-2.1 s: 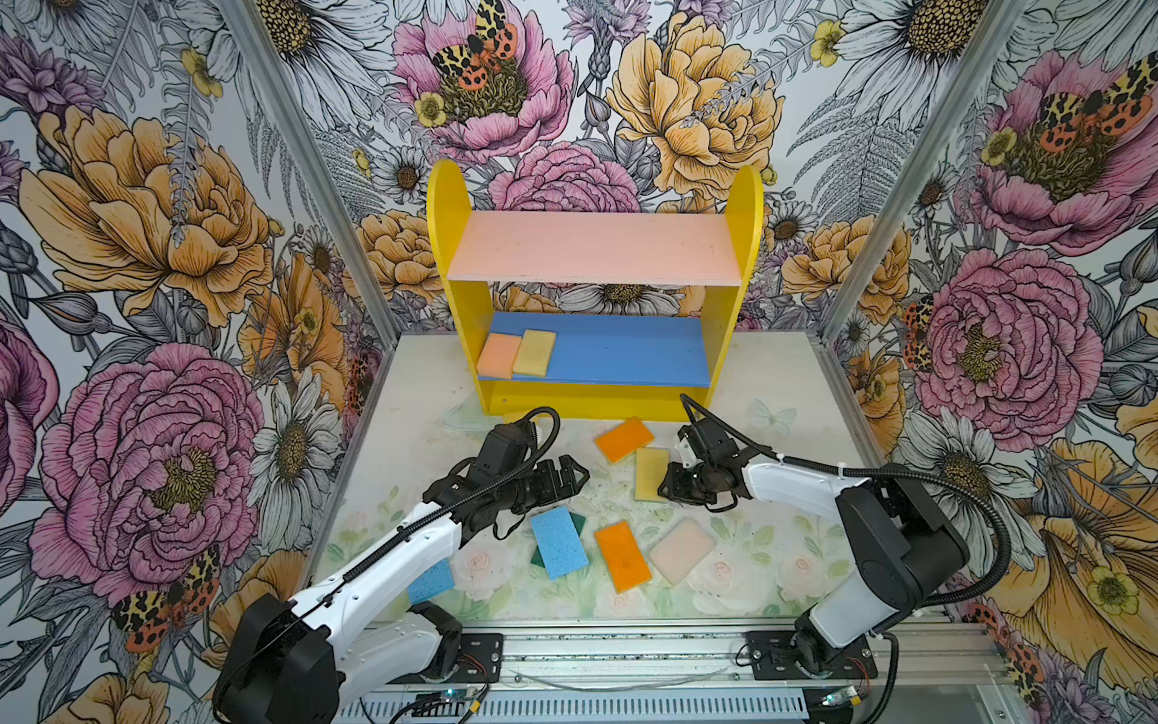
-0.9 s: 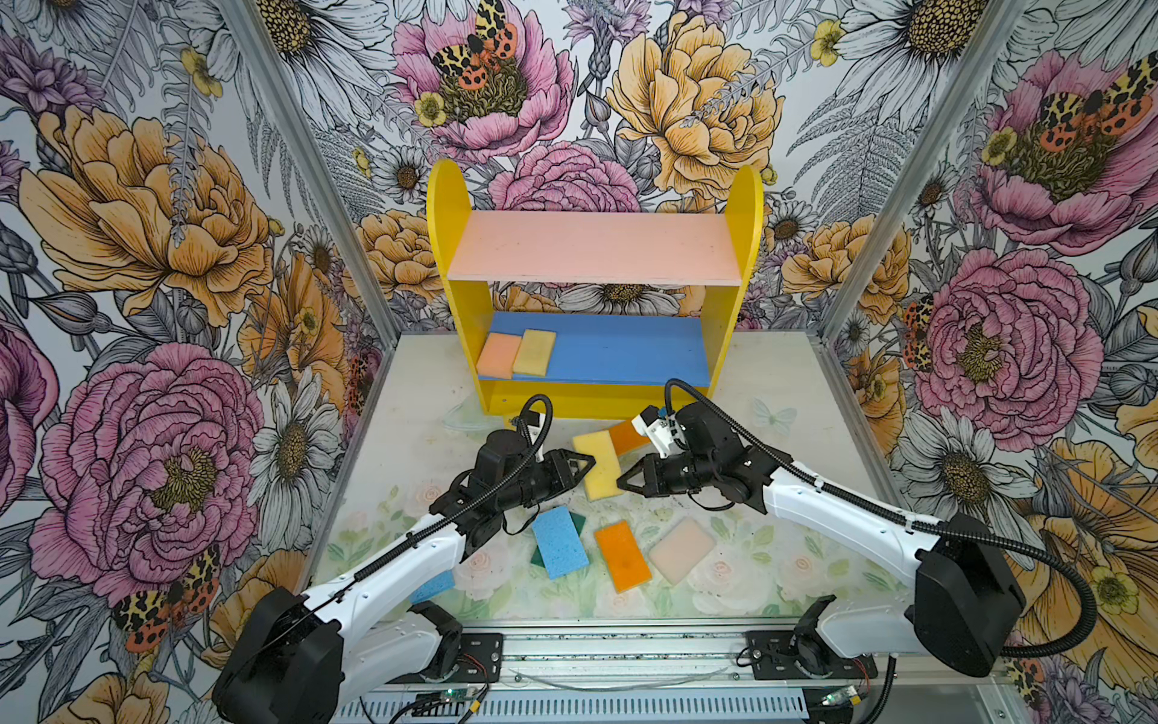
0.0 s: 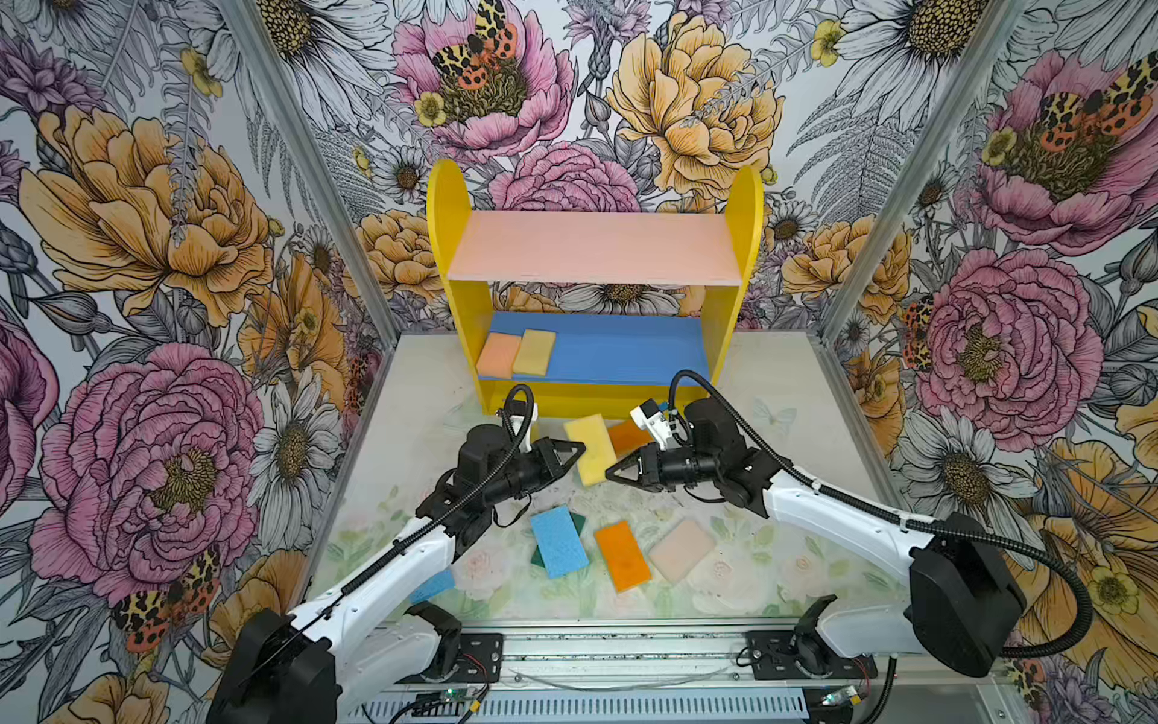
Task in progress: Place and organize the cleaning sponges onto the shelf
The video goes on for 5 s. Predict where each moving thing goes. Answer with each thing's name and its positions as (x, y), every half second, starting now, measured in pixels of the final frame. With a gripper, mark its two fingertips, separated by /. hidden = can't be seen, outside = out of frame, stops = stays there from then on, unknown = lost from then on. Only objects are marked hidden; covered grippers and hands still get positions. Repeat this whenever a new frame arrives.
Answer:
pale yellow sponge: (592, 449) (586, 411) (575, 348) stops
robot's left gripper: (581, 450)/(583, 448) (503, 462)/(532, 440) (464, 488)/(493, 459) (466, 491)/(494, 463) (467, 492)/(496, 463) (467, 492)/(496, 463) (468, 492)/(496, 464) (468, 492)/(496, 464) (478, 489)/(504, 462) (530, 499)/(563, 480) (540, 494)/(570, 474)
robot's right gripper: (606, 475)/(608, 476) (599, 426)/(601, 427) (578, 371)/(580, 372) (573, 373)/(576, 376) (566, 366)/(573, 373) (566, 356)/(586, 372) (564, 355)/(589, 369) (555, 355)/(581, 366) (577, 378)/(606, 385) (618, 495)/(646, 495) (620, 560)/(640, 554)

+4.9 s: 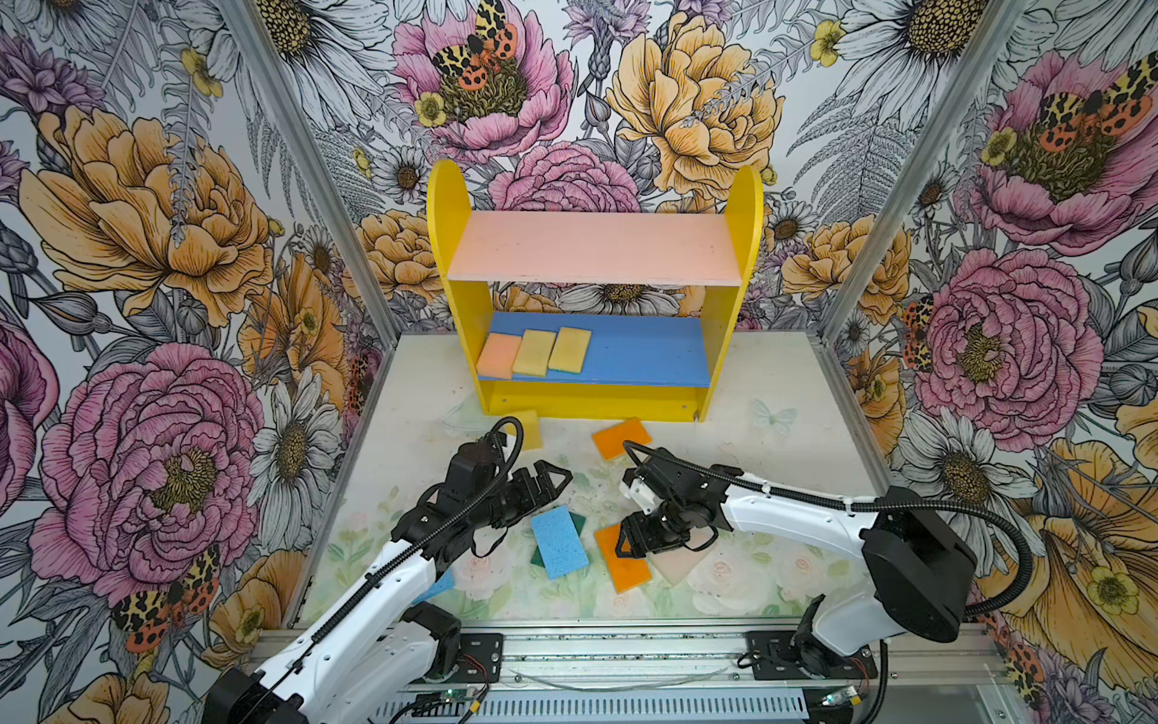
orange sponge: (622, 556) (622, 556) (622, 556) (621, 554) (619, 523) (619, 446) (614, 431) (612, 420) (607, 412) stops
robot's left gripper: (540, 495)/(570, 476) (539, 497)/(568, 478) (538, 499)/(567, 479) (537, 503)/(565, 483) (533, 497)/(560, 476) (575, 476)/(599, 463) (596, 452)/(608, 445) (604, 436)/(604, 436) (603, 427)/(603, 426) stops
robot's right gripper: (618, 553)/(642, 547) (623, 559)/(638, 555) (619, 552)/(640, 546) (623, 556)/(635, 552) (633, 524)/(634, 524) (626, 449)/(626, 449) (622, 433)/(622, 434) (629, 428)/(638, 439) (620, 436)/(626, 444) stops

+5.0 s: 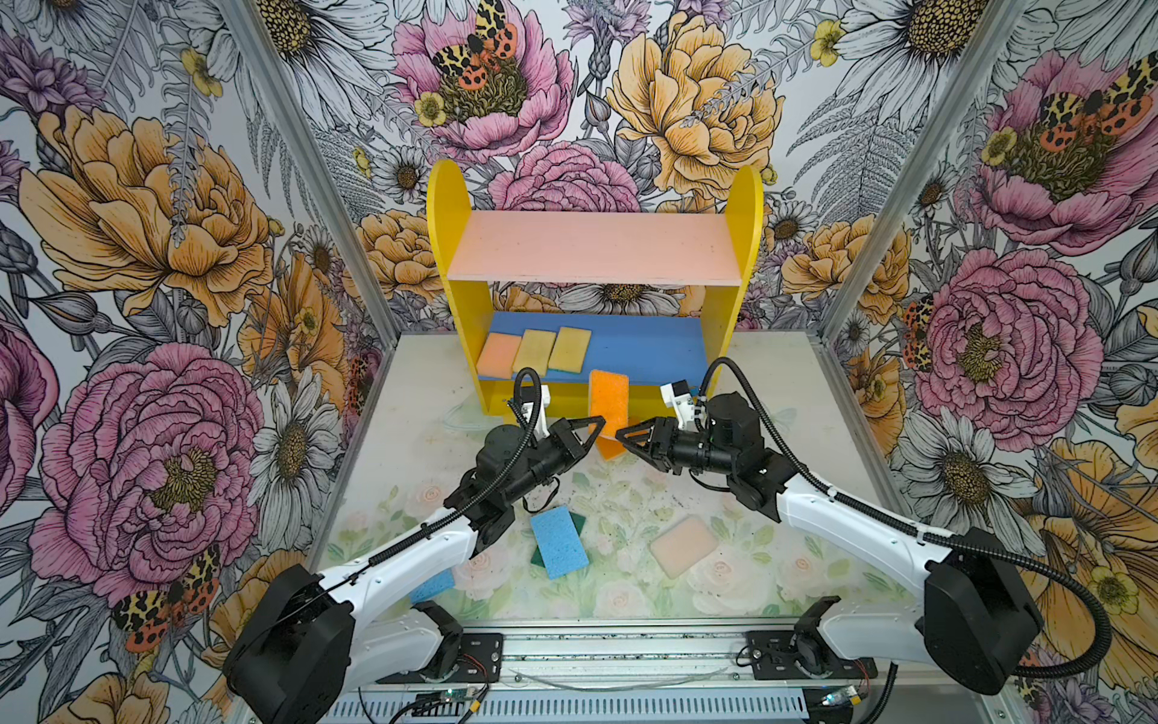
orange sponge: (608, 405) (610, 405) (610, 387) (607, 373) (604, 359) stops
robot's left gripper: (604, 421)/(604, 421) (605, 422)/(606, 422) (573, 433)/(593, 413) (446, 465)/(476, 435) (435, 483)/(467, 450) (441, 485)/(472, 452) (444, 484)/(476, 452) (471, 464)/(507, 438) (503, 420)/(549, 424) (503, 415)/(545, 429) (525, 425)/(529, 426)
robot's right gripper: (616, 435)/(623, 443) (619, 437)/(620, 438) (620, 418)/(620, 418) (613, 385)/(613, 386) (607, 378)/(608, 378) (610, 376)/(610, 377) (604, 373)/(616, 384) (624, 404)/(642, 415) (629, 426)/(647, 436) stops

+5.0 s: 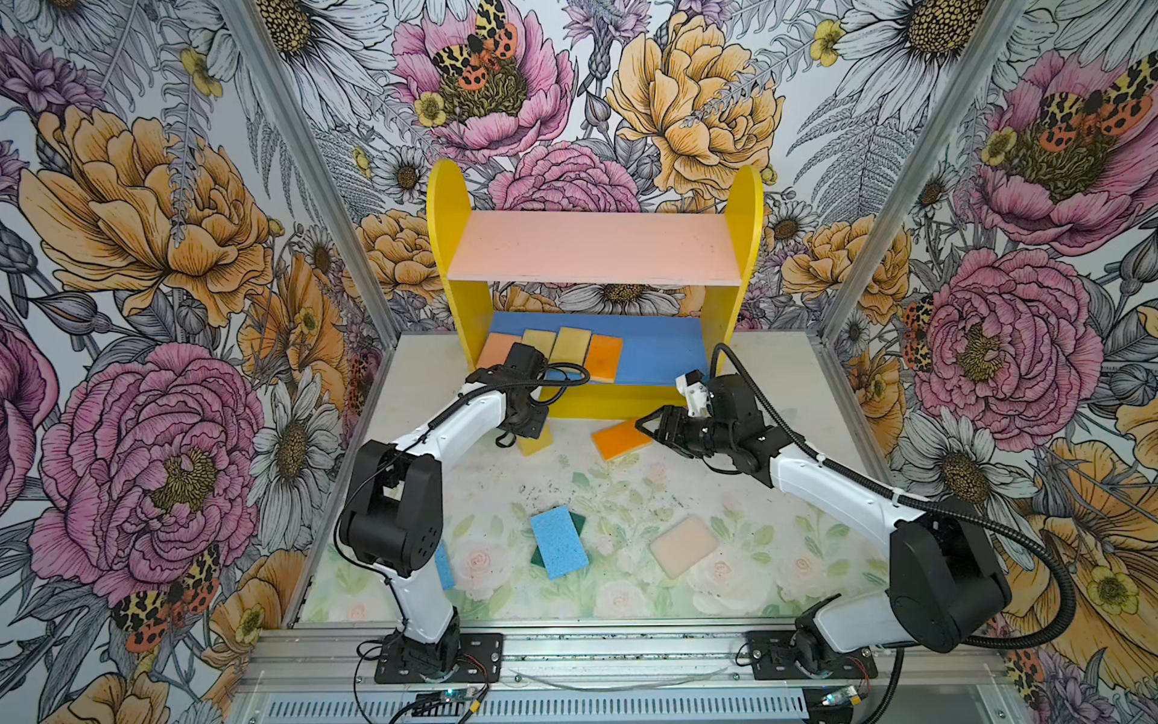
bright yellow sponge: (532, 434) (565, 443) (596, 452) (612, 456) (625, 442) (650, 398) (645, 353) stops
robot's left gripper: (525, 425)/(529, 426) (545, 439)/(548, 439) (578, 450)/(580, 450) (589, 453)/(591, 453) (586, 454)/(600, 451) (482, 423)/(520, 408) (441, 463)/(483, 445) (440, 464)/(482, 445) (441, 465)/(482, 446) (440, 465)/(482, 446) (419, 476)/(464, 450)
robot's right gripper: (637, 424)/(654, 434) (640, 431)/(656, 439) (626, 446)/(642, 441) (631, 463)/(645, 455) (638, 462)/(638, 462) (665, 413)/(665, 413) (651, 362)/(651, 362) (645, 362)/(645, 363) (637, 357)/(650, 370) (643, 365)/(661, 381) (576, 439)/(599, 443)

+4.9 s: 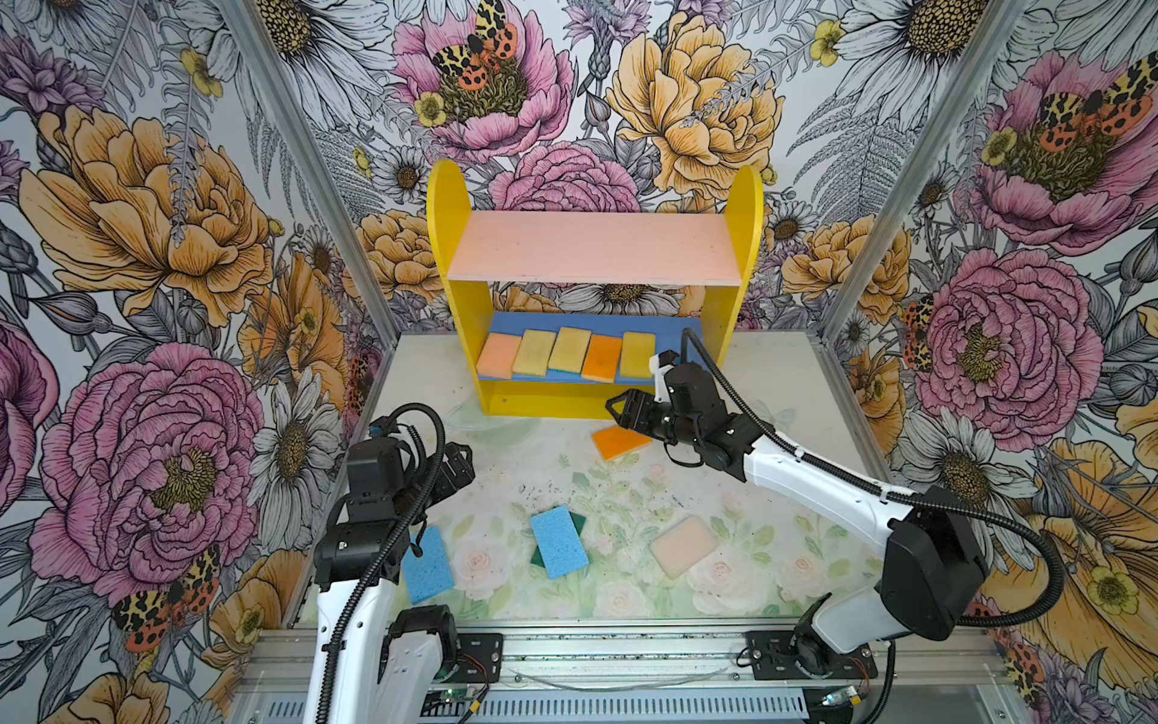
blue sponge: (425, 563) (425, 563) (425, 563) (428, 561) (441, 553) (476, 505) (525, 429) (546, 394) (548, 383) (548, 380) (536, 365)
robot's left gripper: (425, 475)/(468, 450) (399, 476)/(448, 445) (385, 475)/(438, 445) (386, 477)/(439, 447) (386, 479)/(439, 450) (428, 469)/(473, 443) (506, 465)/(533, 444) (531, 442)/(545, 426) (536, 415)/(542, 404) (540, 405)/(541, 404) (536, 398)/(536, 398)
robot's right gripper: (606, 405)/(629, 414) (479, 530)/(503, 523) (432, 560)/(456, 551) (432, 570)/(451, 565) (447, 567)/(448, 567) (515, 497)/(516, 497) (568, 431)/(569, 431) (562, 414)/(562, 415) (566, 401)/(566, 401) stops

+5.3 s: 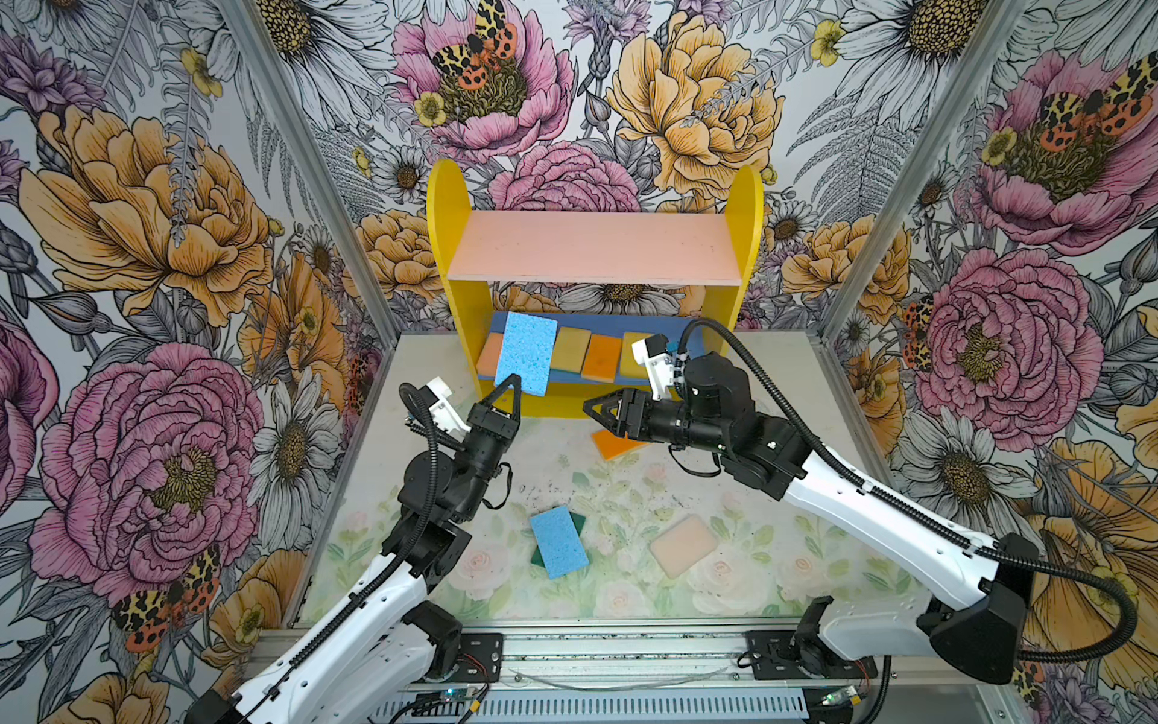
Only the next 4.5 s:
blue sponge: (527, 353) (492, 265) (475, 239) (474, 248) stops
robot's left gripper: (517, 377)/(517, 377) (469, 272)/(469, 272) (467, 252)/(467, 252) (464, 261)/(464, 261) (464, 266)/(462, 243) (461, 290)/(459, 238) (463, 304)/(465, 253) (479, 428)/(501, 397) (488, 478)/(511, 447) (486, 480)/(507, 450)
robot's right gripper: (585, 405)/(601, 409) (599, 437)/(617, 439) (611, 432)/(630, 435) (612, 431)/(631, 434) (615, 431)/(633, 434) (616, 429)/(635, 432) (615, 437)/(634, 440) (569, 518)/(591, 514) (569, 540)/(589, 534) (569, 543)/(583, 539)

